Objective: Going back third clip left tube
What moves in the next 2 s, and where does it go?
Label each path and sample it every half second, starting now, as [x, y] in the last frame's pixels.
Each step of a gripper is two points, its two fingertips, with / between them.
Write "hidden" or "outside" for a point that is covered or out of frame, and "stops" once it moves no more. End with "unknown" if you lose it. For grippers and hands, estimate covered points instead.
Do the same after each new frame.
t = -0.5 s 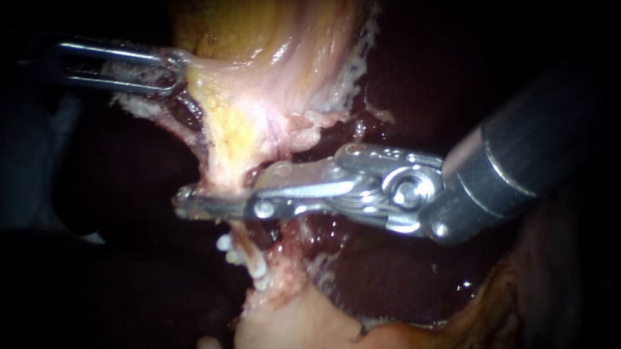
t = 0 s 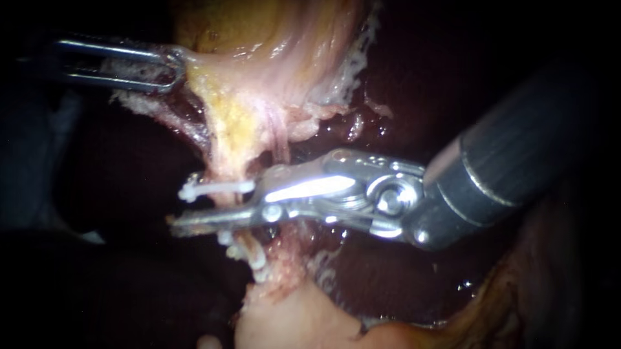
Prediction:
white surgical clip: [215, 190] [223, 172] [219, 172] [219, 172] [240, 174]
yellow-pink gallbladder with tubes: [270, 71] [269, 67] [267, 66] [267, 66] [284, 68]
left gripper: [185, 59]/[181, 77] [183, 58]/[180, 76] [180, 58]/[177, 76] [180, 59]/[176, 77] [212, 66]/[207, 83]
right gripper: [186, 183]/[169, 226] [252, 154]/[214, 213] [304, 174]/[307, 238] [366, 170]/[368, 236] [369, 170]/[371, 236]

